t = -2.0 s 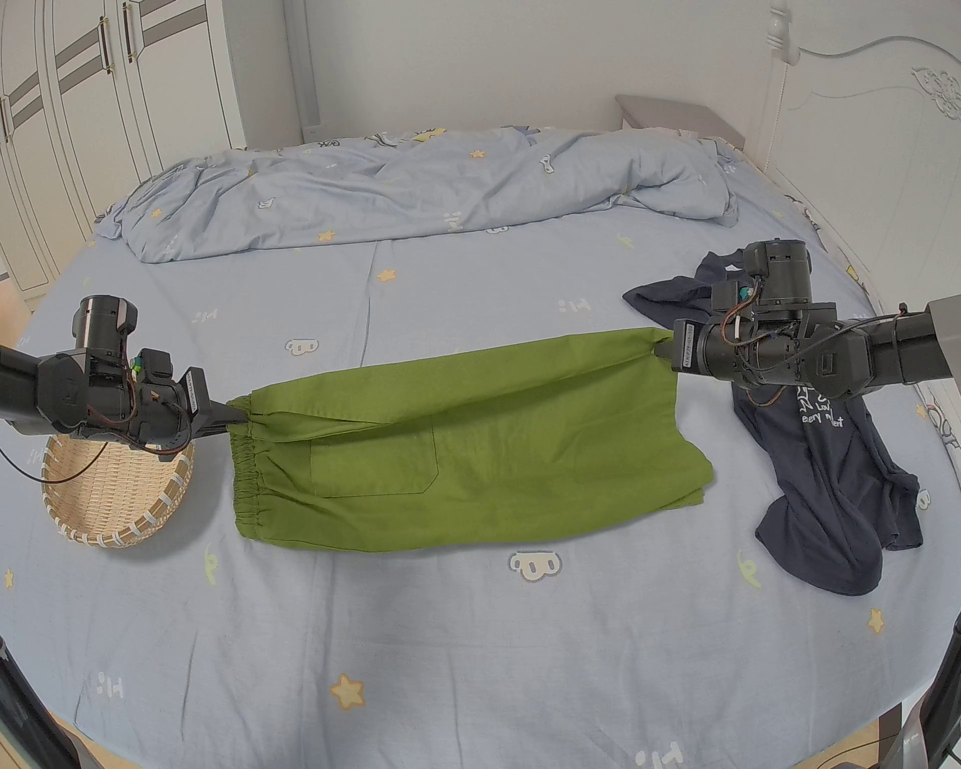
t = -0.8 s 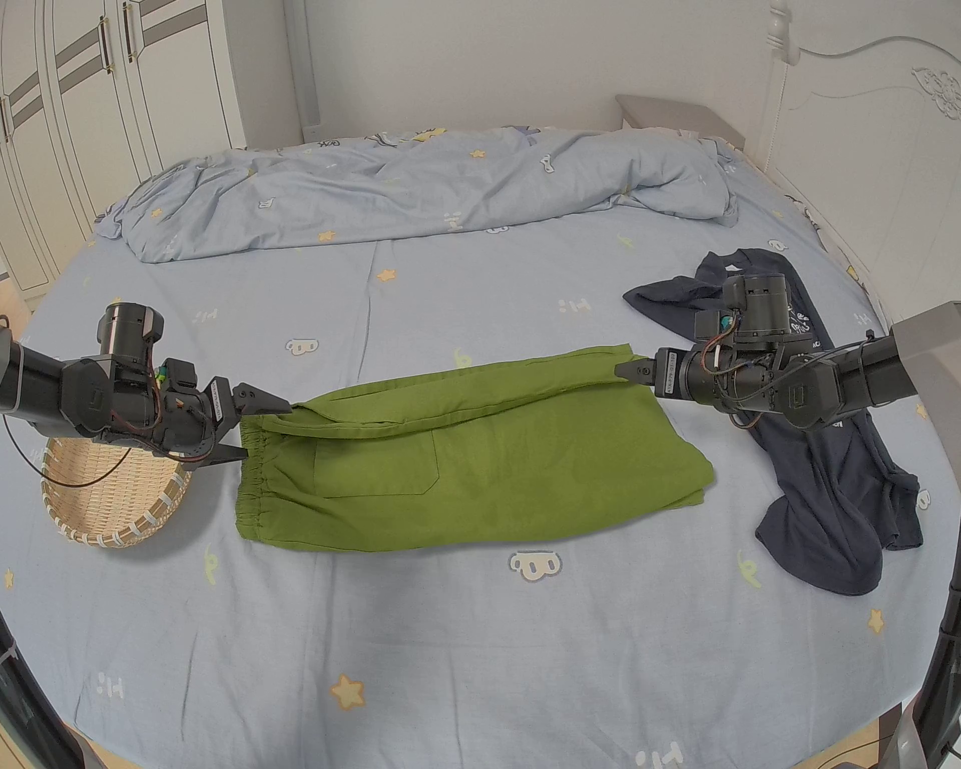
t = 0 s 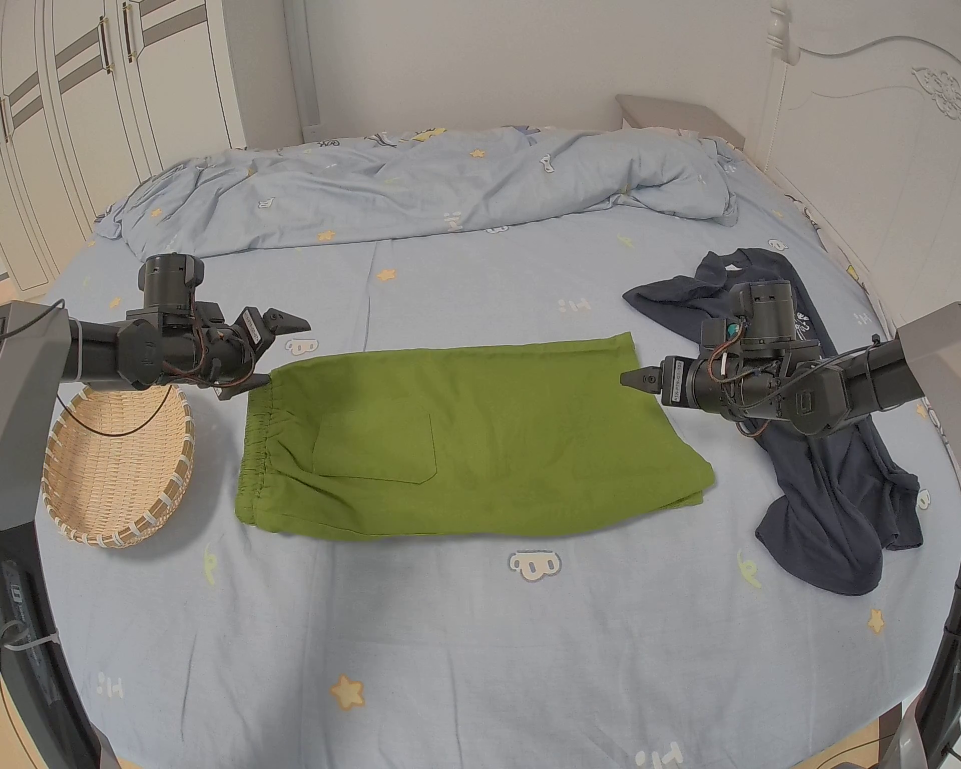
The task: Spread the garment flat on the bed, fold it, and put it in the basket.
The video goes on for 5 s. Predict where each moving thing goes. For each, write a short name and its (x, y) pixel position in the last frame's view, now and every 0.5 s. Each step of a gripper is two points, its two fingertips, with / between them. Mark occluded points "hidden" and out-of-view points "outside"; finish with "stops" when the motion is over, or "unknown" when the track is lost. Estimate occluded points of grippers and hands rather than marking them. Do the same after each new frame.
green shorts: (466, 442) (466, 442) (466, 443) (466, 443) (466, 443) (466, 443) (464, 443) (459, 439) (454, 436) (453, 435) (451, 464)
robot's left gripper: (268, 373)/(307, 327) (271, 367)/(310, 319) (233, 429)/(276, 386) (262, 485)/(309, 459) (260, 486)/(306, 460) (263, 480)/(305, 448) (294, 470)/(300, 466) (281, 445)/(288, 440) (276, 435)/(283, 430) (277, 435)/(284, 430) (264, 453)/(272, 448)
robot's right gripper: (623, 379)/(680, 386) (639, 363)/(692, 377) (668, 371)/(709, 394) (663, 382)/(705, 405) (663, 394)/(705, 417) (662, 399)/(703, 421) (662, 399)/(704, 421) (654, 447)/(698, 464) (632, 475)/(678, 489) (669, 472)/(673, 474) (679, 475)/(684, 477)

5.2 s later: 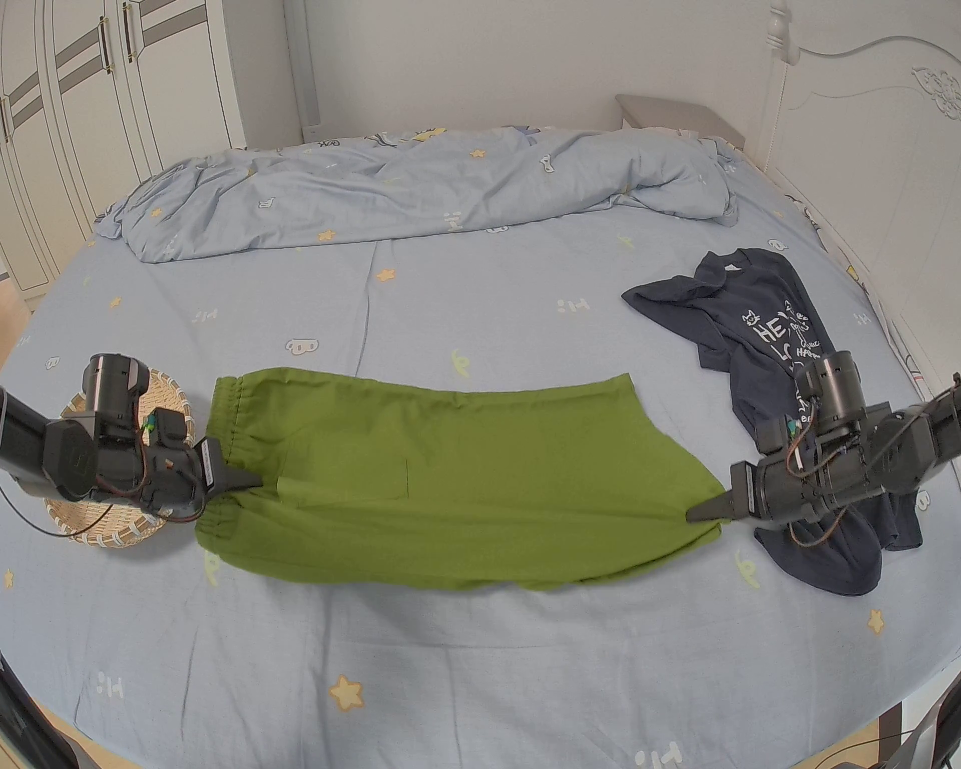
green shorts: (449, 484) (446, 595) (441, 611) (421, 615) (395, 610) (398, 594) (445, 597) (494, 614) (509, 627) stops
robot's left gripper: (247, 485)/(255, 481) (223, 594)/(231, 592) (216, 604)/(224, 603) (196, 594)/(204, 593) (167, 574)/(175, 573) (198, 524)/(208, 524) (320, 515)/(336, 516) (480, 559)/(499, 558) (520, 589)/(594, 580) (519, 580)/(636, 547) (387, 562)/(464, 544)
robot's right gripper: (695, 516)/(699, 517) (719, 646)/(724, 645) (718, 668)/(725, 666) (705, 634)/(753, 623) (704, 571)/(753, 562) (701, 521)/(751, 519) (699, 517)/(749, 516) (695, 524)/(746, 523) stops

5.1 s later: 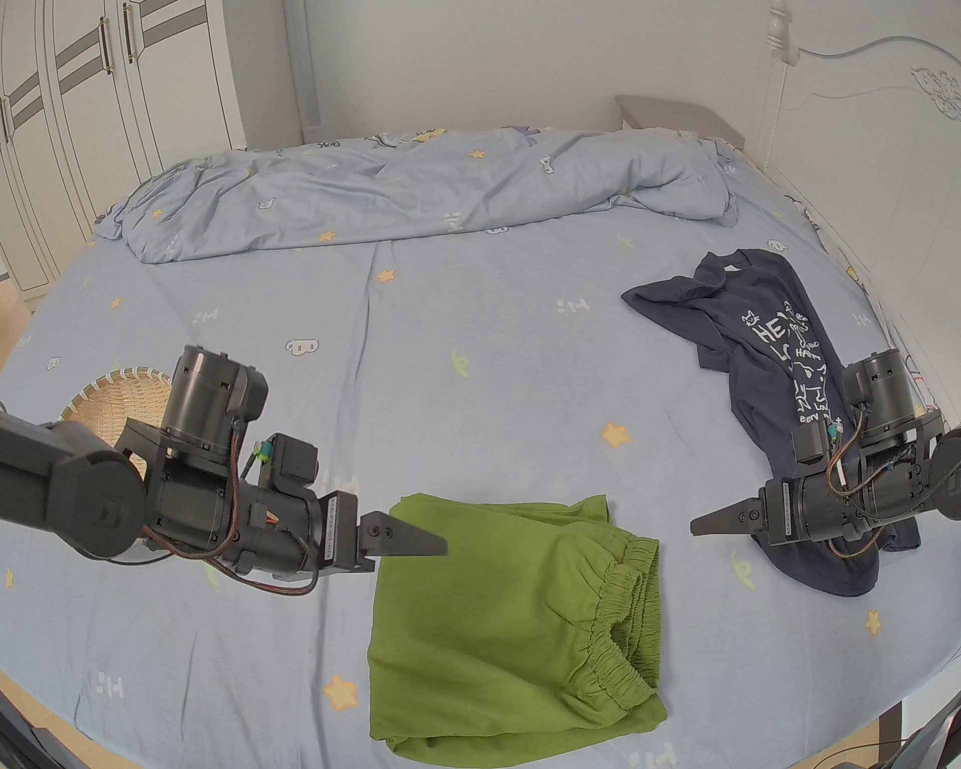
green shorts: (510, 632) (510, 632) (510, 632) (512, 632) (508, 624) (444, 583) (400, 566) (402, 572) (408, 580) (410, 568) (374, 499)
robot's left gripper: (373, 561)/(442, 547) (370, 603)/(428, 588) (399, 632)/(457, 620) (432, 629)/(490, 616) (458, 619)/(464, 617) (391, 571)/(396, 568) (361, 548)/(365, 545) (370, 560)/(375, 557) (377, 566)/(382, 564) (393, 569)/(400, 570) (355, 491)/(361, 497)
robot's right gripper: (694, 528)/(745, 526) (693, 532)/(744, 529) (694, 532)/(745, 529) (694, 535)/(745, 532) (694, 535)/(746, 532) (698, 528)/(749, 525) (698, 530)/(749, 526) (696, 532)/(747, 527) (694, 536)/(745, 531) (695, 540)/(747, 534) (713, 529)/(764, 522)

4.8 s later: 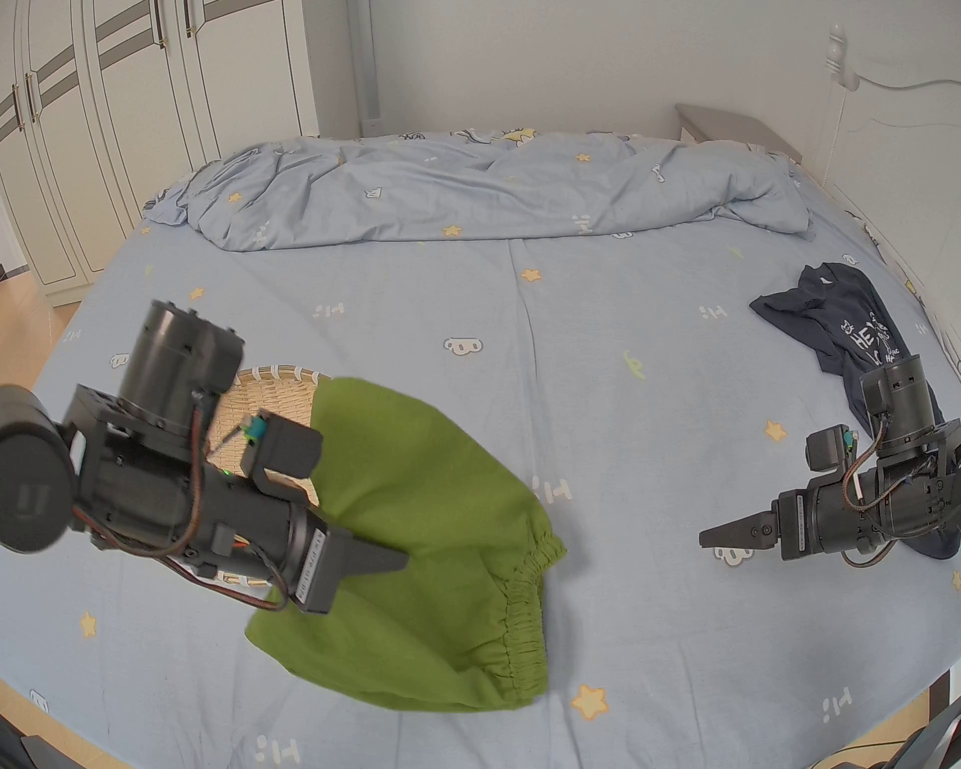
green shorts: (408, 553) (323, 419) (284, 444) (252, 464) stops
robot's left gripper: (397, 551)/(404, 556) (284, 408)/(290, 412) (227, 353)/(233, 355) (209, 461)/(214, 461) (189, 475)/(238, 466) (143, 411)/(200, 409) (38, 466)/(83, 510) (50, 656)/(116, 747) (98, 704)/outside (70, 678)/(133, 726) (43, 646)/(112, 682)
robot's right gripper: (703, 539)/(755, 532) (721, 521)/(771, 514) (721, 521)/(771, 514) (718, 530)/(768, 520) (716, 532)/(767, 523) (719, 529)/(770, 519) (797, 565)/(837, 524) (889, 670)/(929, 607) (909, 669)/(954, 626) (903, 631)/(951, 591) (868, 670)/(926, 614)

